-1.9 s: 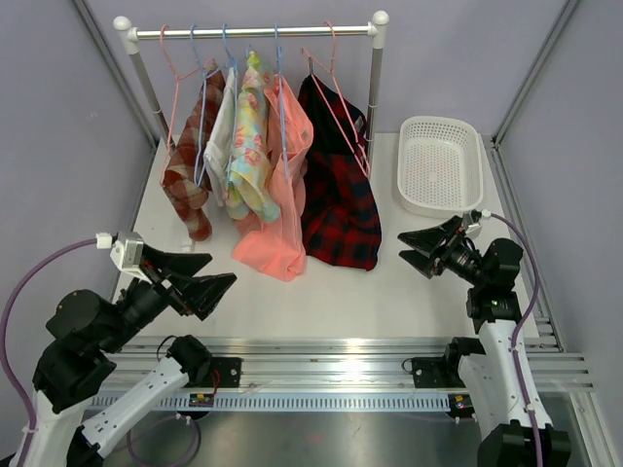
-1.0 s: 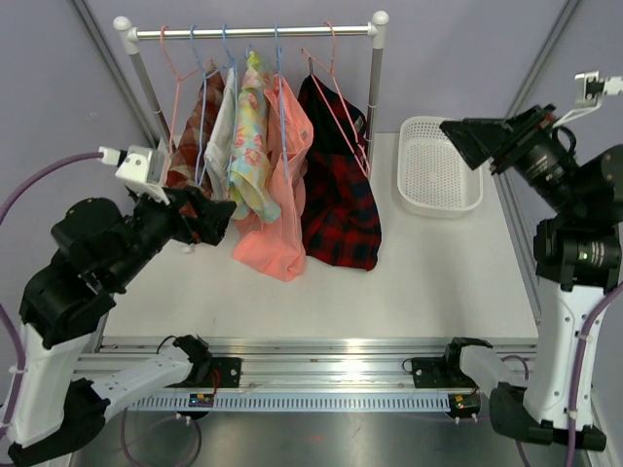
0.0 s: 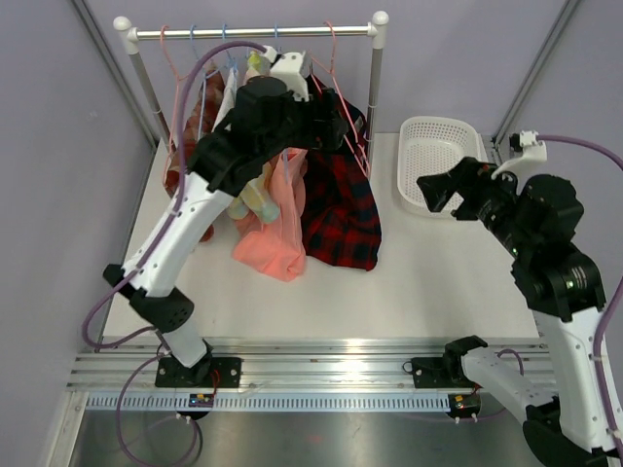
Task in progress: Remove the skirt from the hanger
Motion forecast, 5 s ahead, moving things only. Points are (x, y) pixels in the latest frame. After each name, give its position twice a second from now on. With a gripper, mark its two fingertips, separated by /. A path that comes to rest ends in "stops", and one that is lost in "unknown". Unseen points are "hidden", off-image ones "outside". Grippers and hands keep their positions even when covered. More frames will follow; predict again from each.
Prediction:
red and black plaid skirt: (338, 185) (338, 185) (338, 185) (340, 184) (341, 183) (332, 185) (336, 189) (318, 233) (309, 247) (327, 240) (349, 226)
pink wire hanger: (338, 101) (338, 101) (338, 101) (348, 98) (341, 81) (330, 82) (323, 89) (318, 79) (319, 82) (308, 83) (315, 81)
blue wire hanger: (281, 102) (281, 102) (281, 102) (281, 102) (280, 102) (278, 102) (277, 102) (276, 102) (276, 102) (278, 102) (295, 103)
blue wire hanger: (202, 103) (202, 103) (202, 103) (202, 103) (202, 103) (201, 103) (201, 103) (201, 103) (201, 103) (202, 103) (215, 102)
floral skirt: (251, 146) (251, 146) (251, 146) (251, 146) (251, 146) (248, 148) (247, 148) (247, 148) (247, 148) (249, 148) (265, 148)
brown plaid skirt: (193, 156) (193, 156) (193, 156) (193, 156) (193, 156) (190, 156) (190, 156) (190, 156) (190, 156) (192, 156) (216, 156)
white and chrome clothes rack: (259, 105) (259, 105) (259, 105) (259, 105) (259, 105) (259, 105) (259, 105) (259, 105) (259, 105) (260, 105) (272, 106)
robot's left gripper: (307, 122)/(345, 126) (338, 111)/(373, 112) (347, 113)/(368, 112) (354, 111)/(354, 111) (350, 90)/(350, 90) (334, 89)/(334, 89) (329, 92)/(329, 92) (320, 102)/(320, 101) (327, 95)/(327, 95) (308, 85)/(309, 85) (295, 82)/(295, 82)
robot's right gripper: (419, 177)/(453, 180) (407, 218)/(438, 220) (410, 226)/(441, 227) (401, 220)/(429, 220) (364, 188)/(394, 183) (322, 218)/(355, 203) (329, 192)/(329, 192) (306, 216)/(306, 216) (292, 235)/(293, 235) (329, 241)/(329, 241) (362, 268)/(362, 268)

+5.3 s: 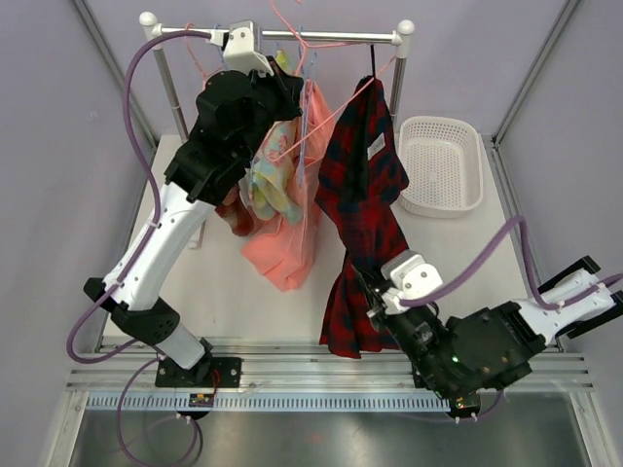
red and black plaid skirt: (361, 219) (344, 224) (362, 237) (411, 233) (461, 182) (448, 114) (492, 117) (457, 129) (433, 159) stops
pink wire hanger: (319, 80) (299, 128) (265, 153) (250, 161) (274, 170) (273, 181) (286, 182) (301, 161) (320, 116) (335, 84) (346, 83)
brown plaid skirt: (229, 156) (220, 154) (216, 154) stops
robot's left gripper: (299, 80)/(299, 80) (300, 122)/(301, 122) (283, 171)/(283, 171) (234, 132)/(234, 132) (258, 165)/(258, 165) (264, 177)/(264, 177) (279, 179)/(279, 179) (300, 172)/(300, 172) (321, 121)/(321, 121) (330, 82)/(331, 82) (337, 101)/(337, 101)
robot's right gripper: (355, 261)/(355, 261) (358, 177)/(358, 176) (370, 186)/(370, 186) (455, 194)/(455, 194) (468, 59)/(468, 59) outside outside (481, 44)/(481, 44) (432, 133)/(452, 148) (406, 149)/(427, 157) (383, 192)/(405, 195)

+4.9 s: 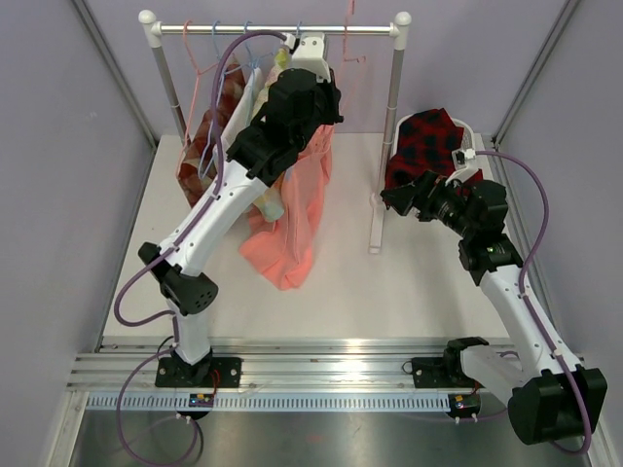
pink wire hanger: (345, 76) (349, 88) (348, 92) (346, 95) stops
salmon pink skirt: (291, 195) (291, 195) (291, 195) (291, 195) (292, 191) (296, 178) (299, 188) (296, 193) (291, 202) (282, 233) (285, 230)
blue wire hanger: (299, 103) (299, 103) (299, 103) (299, 103) (296, 99) (288, 86) (288, 88) (284, 90) (280, 96) (283, 110) (280, 100)
floral skirt: (268, 144) (265, 147) (264, 148) (264, 148) (262, 148) (258, 148) (256, 150) (254, 150) (255, 149) (263, 144) (263, 144)
robot's left gripper: (337, 94)/(337, 94) (312, 105)/(351, 106) (253, 83)/(296, 81) (275, 97)/(312, 97) (302, 104)/(304, 104) (297, 81)/(298, 81) (296, 84)/(296, 84) (288, 89)/(288, 89) (286, 93)/(287, 93) (295, 108)/(296, 108) (291, 93)/(291, 93)
robot's right gripper: (383, 192)/(404, 194) (383, 199)/(405, 202) (386, 206)/(408, 208) (387, 211)/(411, 212) (388, 211)/(412, 212) (376, 194)/(401, 192) (274, 193)/(302, 174) (270, 194)/(285, 187) (273, 192)/(273, 192) (251, 219)/(251, 219) (259, 229)/(259, 229)

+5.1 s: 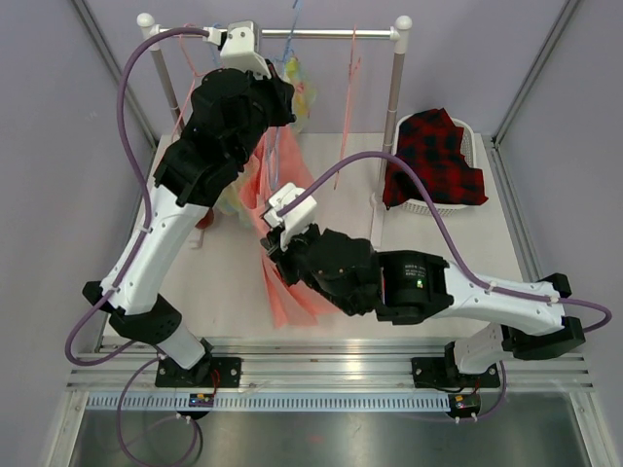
pink wire hanger: (349, 99) (364, 99) (361, 99) (363, 100) (365, 96) (361, 97) (356, 101) (356, 101) (354, 98) (342, 94) (358, 98)
salmon pink skirt: (286, 229) (314, 229) (307, 231) (295, 240) (316, 252) (329, 256) (349, 257) (380, 254) (409, 210) (421, 125) (437, 124)
blue wire hanger: (279, 97) (292, 109) (256, 146) (222, 203) (238, 233) (243, 251) (250, 241) (270, 209) (270, 188) (260, 184) (260, 182)
robot's left gripper: (288, 86)/(289, 86) (280, 96)/(280, 96) (254, 142)/(254, 142) (233, 198)/(234, 198) (256, 222)/(256, 222) (246, 227)/(246, 227) (247, 297)/(247, 297) (272, 217)/(272, 217) (279, 179)/(279, 179) (267, 176)/(267, 176) (270, 175)/(270, 175)
robot's right gripper: (262, 241)/(262, 241) (271, 257)/(271, 257) (282, 219)/(282, 219) (293, 183)/(293, 183) (310, 192)/(310, 192) (343, 209)/(343, 209) (358, 200)/(358, 200) (403, 212)/(403, 212) (425, 123)/(425, 123) outside outside

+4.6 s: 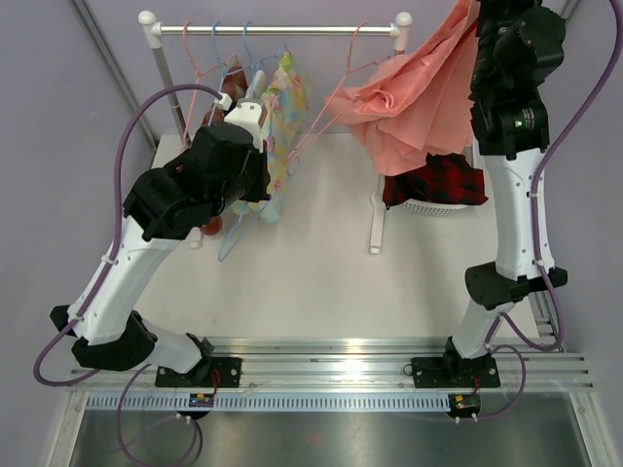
pink wire hanger: (337, 93) (366, 99) (363, 96) (348, 98) (358, 95) (358, 97) (354, 99) (356, 100) (358, 101) (361, 101) (363, 100)
salmon pink skirt: (421, 102) (443, 131) (416, 161) stops
blue wire hanger: (258, 185) (261, 181) (275, 119) (310, 93) (321, 97) (326, 98) (326, 97) (325, 98) (326, 100) (328, 102) (335, 100)
robot's left gripper: (268, 177)/(268, 177) (271, 173)/(271, 173) (280, 117)/(281, 117) (317, 83)/(317, 83) (322, 102)/(326, 102) (236, 79)/(277, 79) (216, 104)/(257, 103) (237, 107)/(253, 106) (216, 100)/(256, 97) (202, 89)/(241, 86) (222, 98)/(249, 96)
robot's right gripper: outside (509, 13)/(509, 13) (414, 122)/(428, 128) (392, 176)/(417, 177) (397, 195)/(422, 195) (400, 205)/(425, 205) (400, 214)/(426, 214) (399, 214)/(426, 214) (400, 214)/(426, 214) (402, 218)/(428, 217) (403, 220)/(430, 219)

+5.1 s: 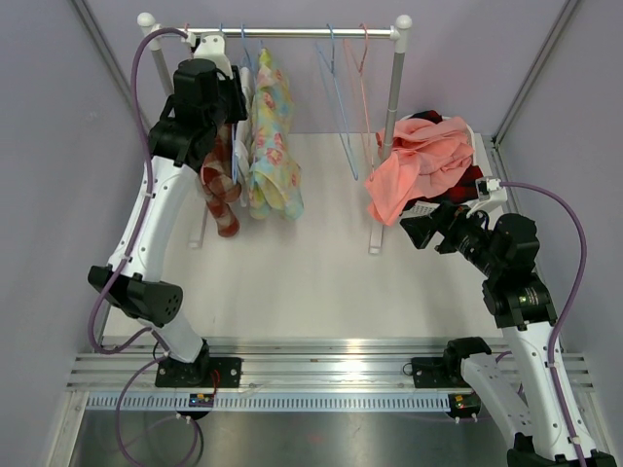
white skirt: (243, 134) (240, 125) (222, 146) (210, 179) (215, 190) (219, 187) (223, 185) (231, 193) (234, 202) (224, 202) (224, 202)
blue wire hanger: (232, 103) (224, 92) (193, 118) (181, 157) (189, 163) (191, 162) (194, 161) (201, 155) (205, 149) (203, 132) (197, 114)
brown plaid skirt: (220, 152) (218, 154) (206, 156) (214, 144) (219, 142) (220, 143) (220, 144) (220, 145) (218, 146) (219, 146) (224, 147)
robot's left gripper: (231, 100)/(244, 99) (229, 86)/(229, 86) (198, 114)/(198, 114) (188, 149)/(188, 149) (195, 158)/(196, 158) (198, 157)/(198, 157) (201, 156)/(201, 156) (201, 154)/(202, 154) (206, 141)/(206, 141) (205, 126)/(205, 126) (198, 106)/(198, 106)
robot's right gripper: (403, 220)/(430, 219) (402, 219)/(429, 219) (385, 219)/(407, 210) (281, 258)/(307, 233) (223, 222)/(255, 196) (210, 242)/(240, 215) (215, 236)/(224, 227) (227, 235)/(227, 234) (231, 240)/(232, 238) (229, 248)/(230, 247) (257, 279)/(257, 279)

